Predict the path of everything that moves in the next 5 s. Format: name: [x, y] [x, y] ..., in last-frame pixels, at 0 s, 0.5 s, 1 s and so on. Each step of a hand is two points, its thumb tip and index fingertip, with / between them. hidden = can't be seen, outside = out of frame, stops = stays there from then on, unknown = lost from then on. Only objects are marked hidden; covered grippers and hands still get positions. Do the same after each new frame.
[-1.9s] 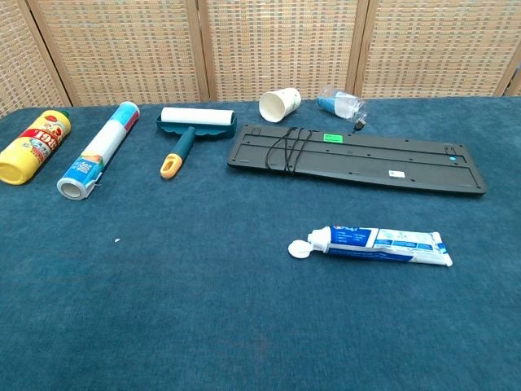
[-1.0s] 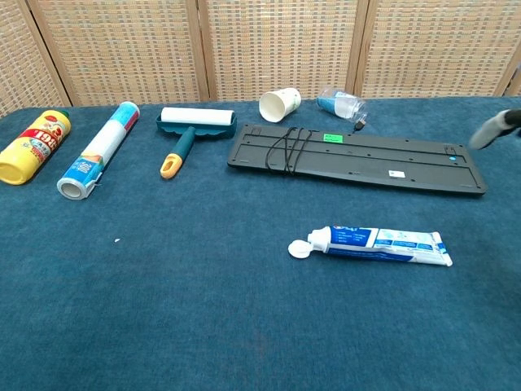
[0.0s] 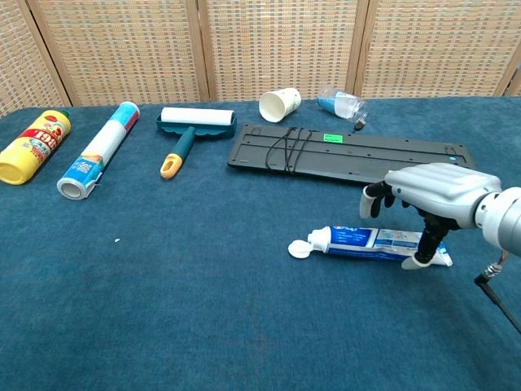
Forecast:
blue and white toothpaste tube: [373, 245] [373, 245] [370, 244] [366, 220] [360, 136] [322, 108] [290, 70] [272, 49] [254, 43] [240, 61] [235, 78]
left robot hand: outside outside outside outside outside [0, 0]/[35, 0] [0, 0]/[107, 8] [14, 0]/[128, 12] [33, 0]/[149, 11] [59, 0]/[167, 5] [82, 0]/[184, 1]
right robot hand: [405, 266]/[365, 215] [398, 263]/[370, 226] [392, 257]/[367, 227] [388, 234]/[366, 201] [380, 151]/[360, 116] [341, 124]/[323, 87] [310, 87]/[296, 48] [292, 66]/[278, 26] [273, 61]/[260, 20] [259, 78]/[243, 39] [258, 93]/[236, 56]

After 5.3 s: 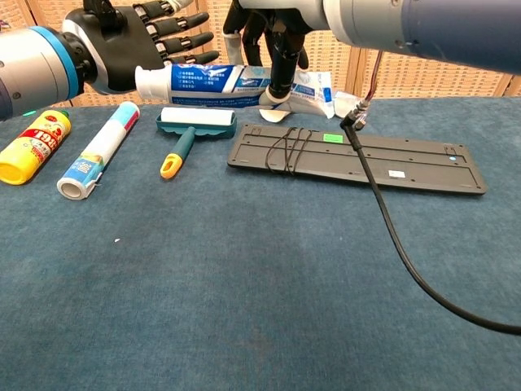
blue and white toothpaste tube: [234, 88] [236, 91] [248, 81] [252, 77] [252, 74] [257, 78] [264, 76] [296, 78] [329, 122] [317, 196] [292, 248]
left robot hand: [96, 0]/[194, 0] [103, 0]/[197, 0] [116, 0]/[194, 0] [129, 0]/[193, 3] [142, 0]/[195, 7] [153, 0]/[203, 14] [148, 0]/[199, 15] [83, 0]/[147, 8] [5, 0]/[65, 3] [0, 0]/[24, 9] [0, 0]/[17, 7]
right robot hand: [262, 101]/[236, 66] [264, 102]/[239, 70] [273, 92]/[251, 61] [270, 88]/[252, 56] [267, 84]/[245, 53] [265, 88]/[243, 59] [269, 85]/[250, 57] [299, 88]/[285, 59] [333, 131]/[317, 106] [327, 203]/[304, 172] [327, 232]/[284, 165]

